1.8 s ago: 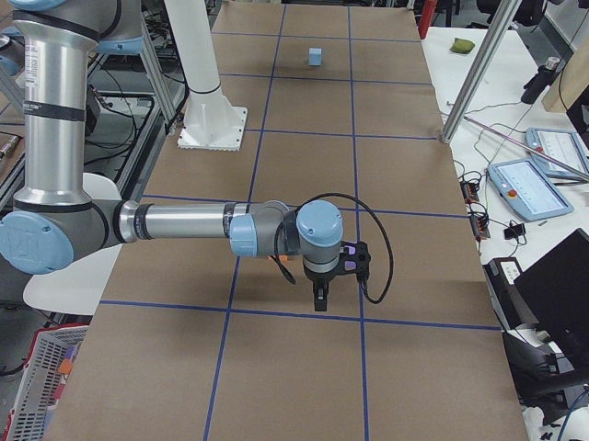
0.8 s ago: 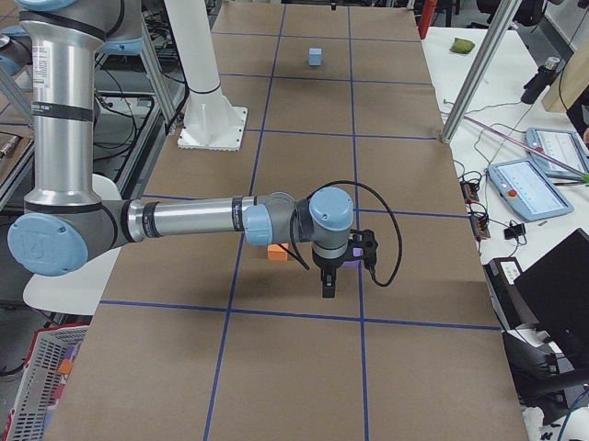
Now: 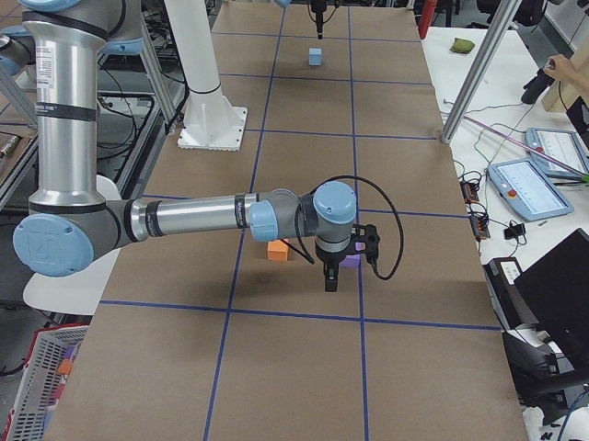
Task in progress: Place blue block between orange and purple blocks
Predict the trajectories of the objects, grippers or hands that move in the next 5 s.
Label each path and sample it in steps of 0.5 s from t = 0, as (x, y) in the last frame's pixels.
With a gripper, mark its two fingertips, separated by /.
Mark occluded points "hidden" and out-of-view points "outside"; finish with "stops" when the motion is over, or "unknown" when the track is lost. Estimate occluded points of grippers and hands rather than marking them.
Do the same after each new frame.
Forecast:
light blue block: (315, 57) (315, 57) (315, 57) (314, 53) (314, 49) (319, 60) (328, 83) (336, 105) (331, 119) (328, 128) (328, 128)
robot's left gripper: (318, 34)/(318, 43) (316, 44)/(316, 53) (316, 49)/(315, 58) (314, 55)/(313, 63) (311, 49)/(311, 54) (322, 52)/(323, 57) (332, 83)/(332, 89) (334, 111)/(333, 118) (328, 122)/(327, 129) (327, 120)/(325, 132) (335, 107)/(334, 117)
robot's right gripper: (330, 255)/(330, 286) (331, 254)/(331, 285) (331, 254)/(332, 284) (331, 253)/(332, 284) (330, 249)/(332, 280) (329, 251)/(330, 282) (330, 250)/(331, 281) (331, 246)/(332, 277) (331, 241)/(333, 272) (332, 236)/(335, 266) (343, 206)/(347, 236)

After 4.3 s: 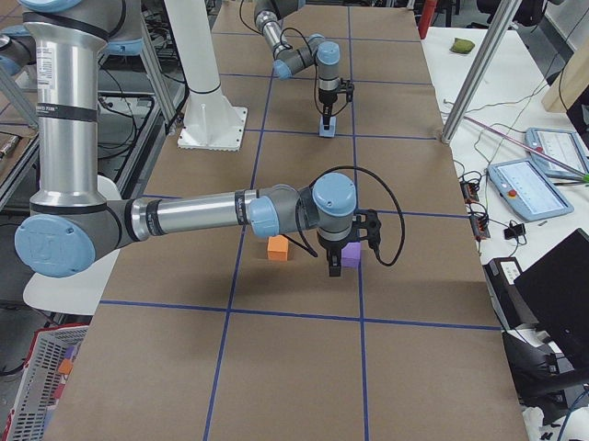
robot's left gripper: (327, 123)/(326, 131) (330, 116)/(327, 128) (342, 89)/(343, 99) (346, 57)/(345, 67) (349, 26)/(345, 36) (350, 15)/(345, 26) stops
robot's right gripper: (332, 239)/(334, 270) (336, 226)/(339, 256) (350, 159)/(353, 186) (342, 101)/(343, 120) (342, 94)/(342, 110) (336, 106)/(335, 120) (332, 115)/(330, 128) (329, 122)/(327, 134) (327, 125)/(326, 134) (332, 118)/(330, 126) (337, 128)/(335, 137)

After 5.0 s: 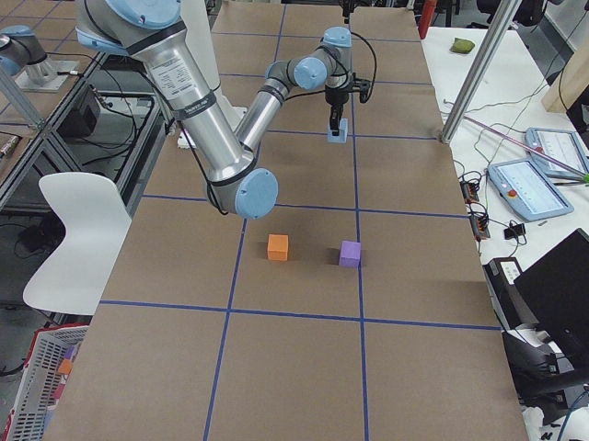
light blue block: (338, 130) (328, 166) (321, 198) (318, 226) (316, 238) (316, 243) (313, 245) (311, 248) stops
robot's left gripper: (350, 15)/(345, 26) (349, 16)/(344, 26) (348, 17)/(343, 26) (348, 17)/(343, 27) (348, 17)/(344, 27) (349, 18)/(344, 27) (349, 18)/(344, 27) (349, 18)/(344, 27) (349, 17)/(344, 27) (348, 8)/(342, 18) outside/(334, 1)
robot's right gripper: (337, 127)/(335, 136) (328, 162)/(327, 173) (317, 202)/(317, 214) (316, 226)/(315, 238) (315, 232)/(314, 244) (315, 236)/(314, 248) (314, 241)/(313, 253) (314, 236)/(314, 255) (321, 222)/(320, 244) (325, 232)/(327, 259) (310, 252)/(312, 282)

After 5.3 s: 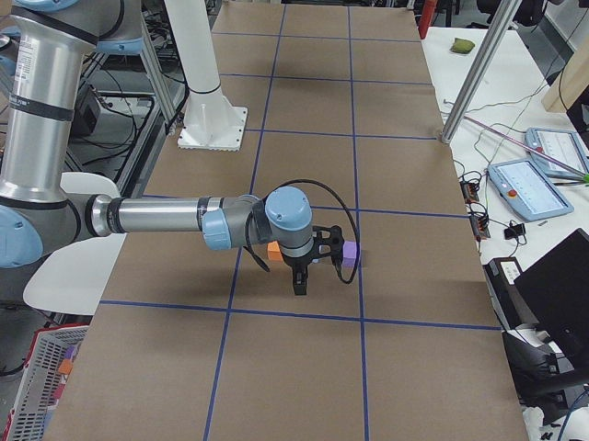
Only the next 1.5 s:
robot's right gripper: (303, 257)/(303, 289) (297, 266)/(295, 298) stops

